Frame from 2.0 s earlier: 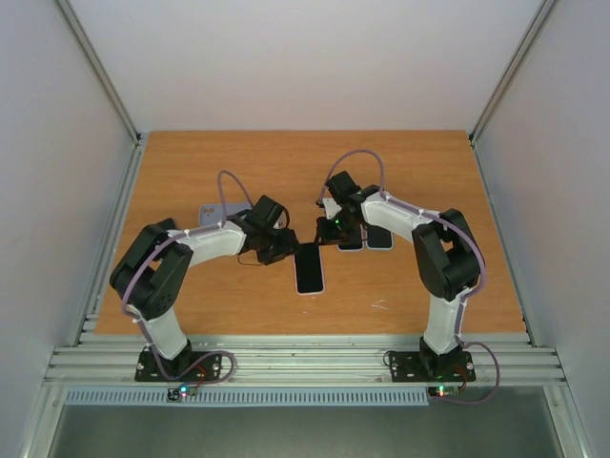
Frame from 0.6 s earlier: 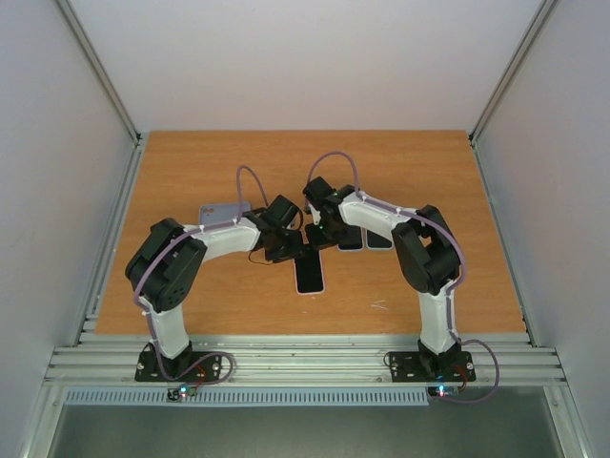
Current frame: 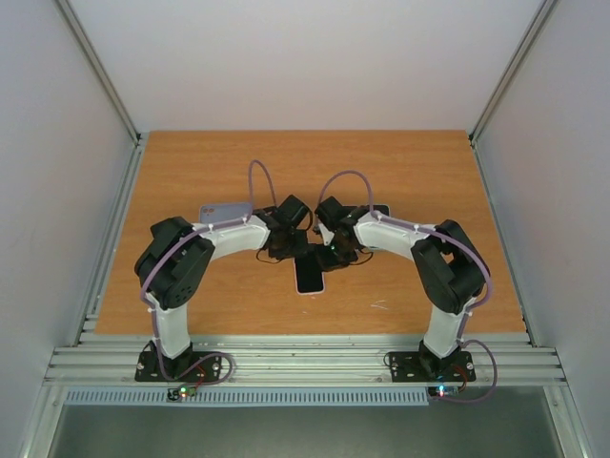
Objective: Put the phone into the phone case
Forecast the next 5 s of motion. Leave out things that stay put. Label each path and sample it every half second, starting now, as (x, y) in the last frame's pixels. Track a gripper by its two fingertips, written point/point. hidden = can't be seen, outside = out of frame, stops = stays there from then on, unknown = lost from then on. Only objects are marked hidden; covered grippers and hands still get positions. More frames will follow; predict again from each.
phone in pink case: (309, 268) (309, 268) (309, 268) (309, 268) (309, 268) (311, 259) (317, 240) (320, 234) stops
robot's left gripper: (292, 253)/(303, 252) (291, 254)/(301, 254) (278, 261)/(297, 260) (238, 254)/(274, 249) (214, 262)/(250, 256) (214, 263)/(249, 256) (208, 263)/(242, 253) (200, 265)/(233, 253) (188, 252)/(219, 236) (196, 233)/(214, 219) (204, 228)/(211, 222)
robot's right gripper: (320, 270)/(324, 267) (320, 285)/(323, 282) (320, 282)/(327, 276) (300, 285)/(325, 265) (291, 276)/(318, 258) (296, 276)/(319, 260) (303, 247)/(325, 235) (310, 238)/(332, 226) (310, 236)/(337, 219) (326, 257)/(352, 238) (328, 257)/(355, 238)

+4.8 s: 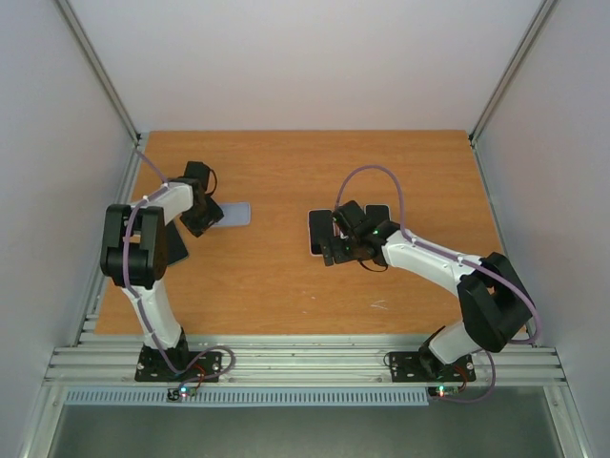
lavender phone case: (225, 215) (228, 218) (246, 244) (271, 269) (286, 283) stops
black phone: (169, 241) (169, 241) (169, 241) (169, 241) (169, 241) (169, 241) (169, 241) (172, 241) (177, 241) (183, 241) (228, 242)
robot's left gripper: (201, 231)/(214, 220) (206, 226)/(209, 224) (218, 236)/(219, 236) (263, 258)/(263, 258) (270, 267)/(274, 267) (235, 252)/(260, 246) (169, 249)/(200, 234) (151, 254)/(180, 236) (160, 249)/(184, 233) (173, 250)/(195, 237) (219, 249)/(242, 239)
robot's right gripper: (326, 257)/(353, 238) (328, 256)/(355, 237) (334, 261)/(362, 243) (340, 259)/(370, 243) (340, 259)/(370, 242) (339, 258)/(368, 241) (337, 258)/(366, 241) (336, 258)/(365, 241) (336, 259)/(365, 242) (336, 259)/(364, 242) (324, 265)/(351, 247)

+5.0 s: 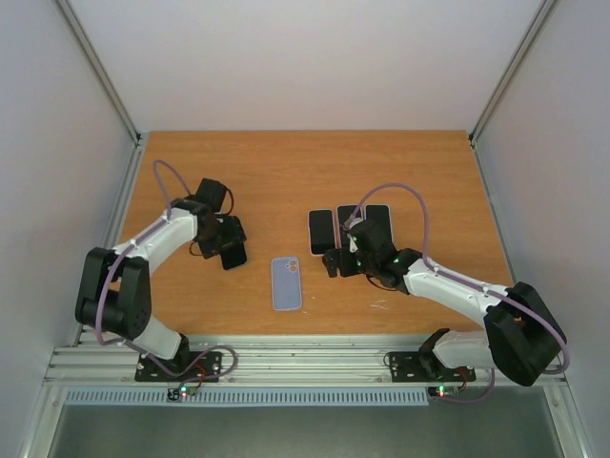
black phone: (229, 242) (272, 251) (287, 254) (288, 252) (292, 246) (288, 244) (283, 242) (279, 257) (275, 278) (282, 279) (289, 280)
robot's left gripper: (220, 249)/(243, 239) (261, 254)/(285, 248) (276, 259)/(300, 251) (273, 256)/(299, 247) (262, 244)/(282, 235) (278, 233)/(284, 230) (281, 232)/(282, 232) (268, 252)/(269, 251) (273, 274)/(274, 274) (282, 277)/(283, 277) (287, 275)/(289, 275)
robot's right gripper: (324, 265)/(351, 247) (303, 266)/(322, 250) (292, 272)/(304, 261) (293, 266)/(294, 265) (299, 259)/(300, 258) (296, 252)/(297, 251) (294, 254)/(294, 253) (299, 255)/(302, 251) (304, 272)/(308, 270) (304, 278)/(308, 277) (300, 279)/(302, 278)

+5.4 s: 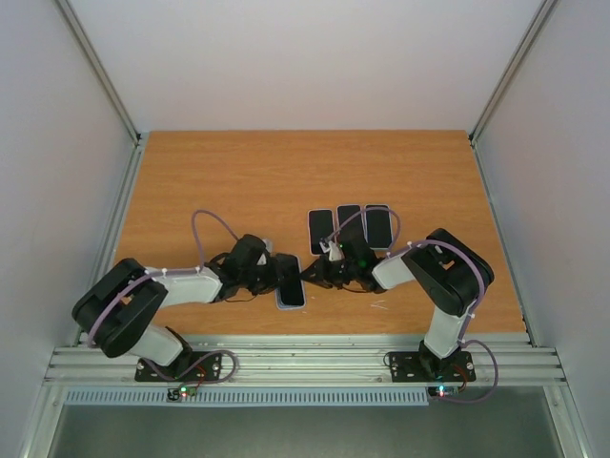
robot's left gripper: (287, 277)/(292, 274) (263, 279)/(285, 270) (258, 285)/(271, 281) (265, 289)/(274, 286) (270, 289)/(277, 288) (272, 287)/(282, 285) (279, 287)/(288, 285) (267, 291)/(277, 289) (274, 293)/(278, 292) (274, 293)/(286, 291) (269, 302)/(280, 300)
robot's right gripper: (299, 278)/(301, 278) (298, 279)/(300, 279) (297, 280)/(299, 280) (290, 282)/(292, 282) (292, 282)/(294, 281) (294, 285)/(297, 284) (294, 286)/(297, 285) (294, 286)/(297, 285) (294, 286)/(297, 285) (295, 289)/(299, 287) (299, 292)/(302, 290)

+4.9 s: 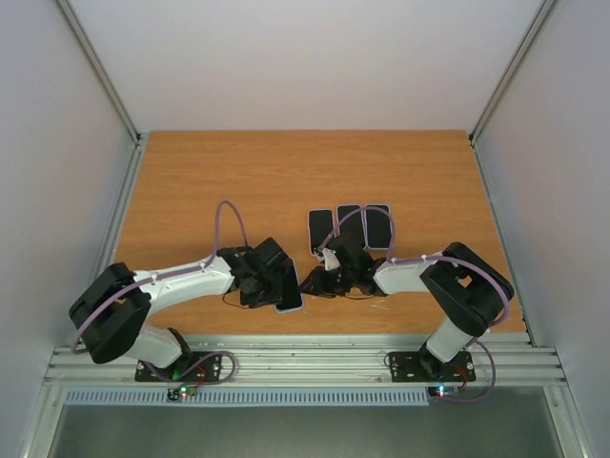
robot's left gripper: (269, 300)/(281, 298) (276, 303)/(280, 302) (272, 305)/(284, 303) (258, 295)/(276, 293) (256, 269)/(270, 263) (265, 267)/(270, 266) (267, 269)/(271, 268) (265, 263)/(271, 263) (265, 267)/(271, 266) (259, 272)/(263, 272) (244, 283)/(261, 277)
robot's right gripper: (299, 292)/(303, 290) (299, 294)/(303, 293) (299, 295)/(303, 293) (297, 286)/(301, 283) (295, 268)/(300, 265) (294, 272)/(298, 270) (294, 274)/(297, 272) (294, 275)/(298, 273) (297, 276)/(300, 274) stops

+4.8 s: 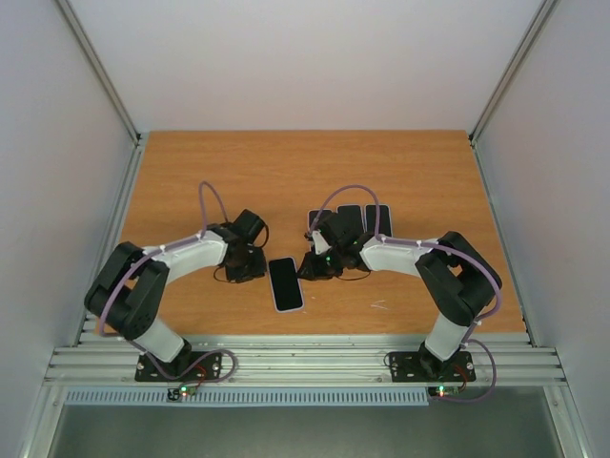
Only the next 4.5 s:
lavender phone case: (286, 284) (287, 284) (304, 285) stops
black phone: (286, 284) (287, 284) (304, 285) stops
robot's left gripper: (251, 275)/(261, 273) (263, 285)/(282, 277) (286, 285)/(301, 276) (274, 279)/(285, 268) (276, 277)/(284, 270) (272, 277)/(279, 270) (265, 276)/(274, 270) (277, 266)/(286, 261) (288, 263)/(289, 262) (286, 266)/(287, 266)
robot's right gripper: (297, 277)/(301, 274) (304, 279)/(309, 276) (302, 269)/(308, 264) (291, 266)/(294, 263) (289, 270)/(291, 268) (295, 274)/(296, 272) (298, 278)/(301, 274) (313, 278)/(319, 273) stops

